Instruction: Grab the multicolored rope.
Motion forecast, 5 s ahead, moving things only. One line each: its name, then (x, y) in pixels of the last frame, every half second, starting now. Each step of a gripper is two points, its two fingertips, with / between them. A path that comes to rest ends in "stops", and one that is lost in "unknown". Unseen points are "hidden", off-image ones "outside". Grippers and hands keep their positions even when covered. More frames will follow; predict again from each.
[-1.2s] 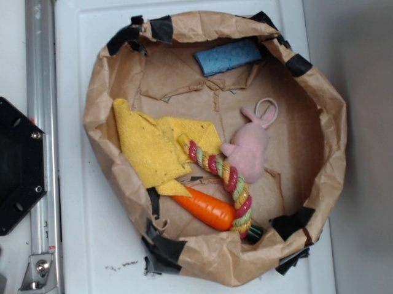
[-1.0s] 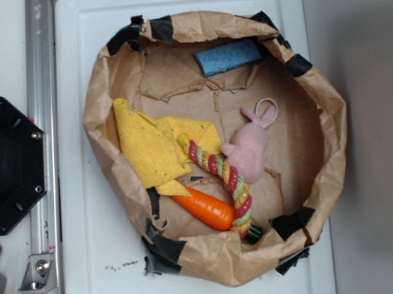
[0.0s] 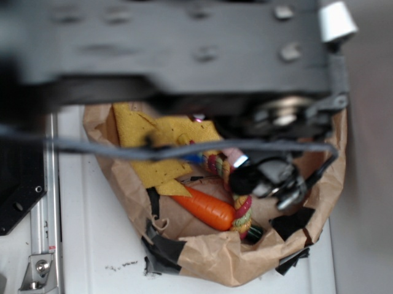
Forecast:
orange toy carrot: (211, 211) (213, 211) hidden hidden (201, 202) (201, 202) (201, 200) (200, 198) (200, 201) (200, 203) (197, 212)
black robot gripper: (253, 171)/(258, 104) (266, 206)/(271, 142) (270, 228)/(277, 170) (218, 230)/(228, 172) (175, 214)/(187, 150) (191, 193)/(202, 126) (211, 202)/(222, 135) (216, 221)/(230, 153) (188, 208)/(204, 141) (175, 188)/(191, 127) (190, 190)/(208, 137)

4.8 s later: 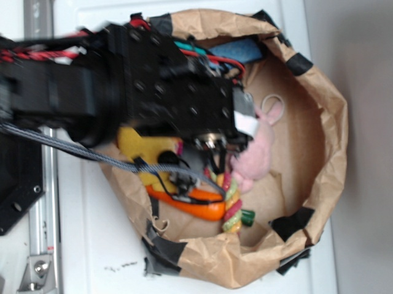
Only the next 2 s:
multicolored twisted rope: (217, 179) (217, 181) (217, 183) (227, 192) (233, 202)
orange toy carrot: (199, 204) (195, 225) (194, 229) (198, 225) (200, 214)
pink plush bunny: (254, 147) (254, 147) (255, 147) (264, 148) (268, 146)
black robot gripper: (186, 183)/(201, 129) (196, 201)/(217, 149) (198, 205)/(221, 158) (212, 199)/(223, 174) (212, 199)/(219, 179)

